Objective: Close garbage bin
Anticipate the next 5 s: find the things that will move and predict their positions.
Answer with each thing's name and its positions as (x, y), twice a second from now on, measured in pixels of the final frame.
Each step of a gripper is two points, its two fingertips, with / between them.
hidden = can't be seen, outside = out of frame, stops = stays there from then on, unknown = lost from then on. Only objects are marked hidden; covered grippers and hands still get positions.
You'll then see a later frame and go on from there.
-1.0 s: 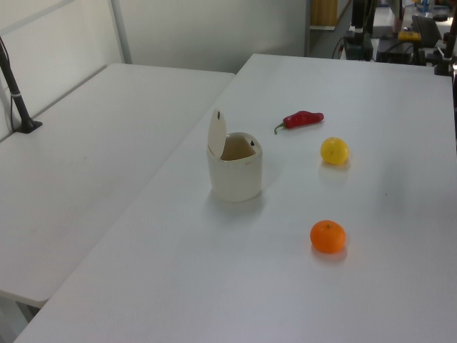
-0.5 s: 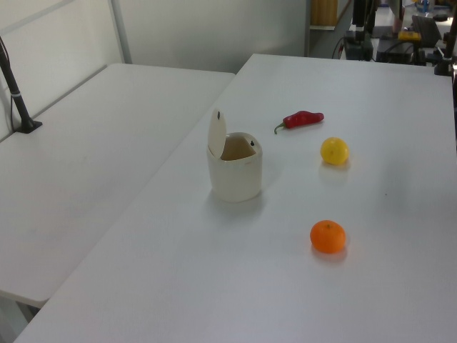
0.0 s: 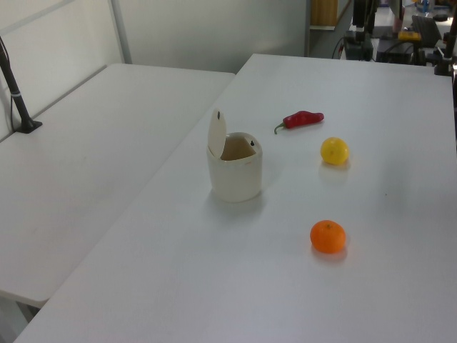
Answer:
white garbage bin lid: (217, 134) (217, 134) (217, 134) (217, 134) (217, 134) (217, 134) (217, 134) (219, 134) (225, 138) (232, 144) (234, 146)
gripper: (369, 30)/(360, 42) (363, 41)/(362, 43) (363, 42)/(363, 42) (338, 49)/(338, 49) (274, 56)/(274, 56) (227, 75)/(227, 75) (203, 108)/(203, 108) (207, 113)/(207, 113) (222, 126)/(222, 126) (234, 137)/(234, 138) (238, 143)/(238, 143)

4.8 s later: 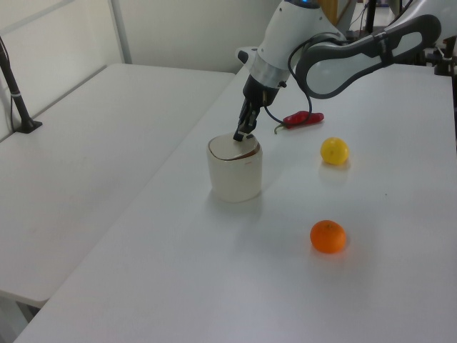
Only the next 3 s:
gripper: (236, 141)/(236, 141) (239, 145)/(239, 145) (239, 143)/(239, 144) (260, 119)/(260, 119) (310, 80)/(310, 81) (346, 50)/(346, 51) (353, 43)/(343, 54)

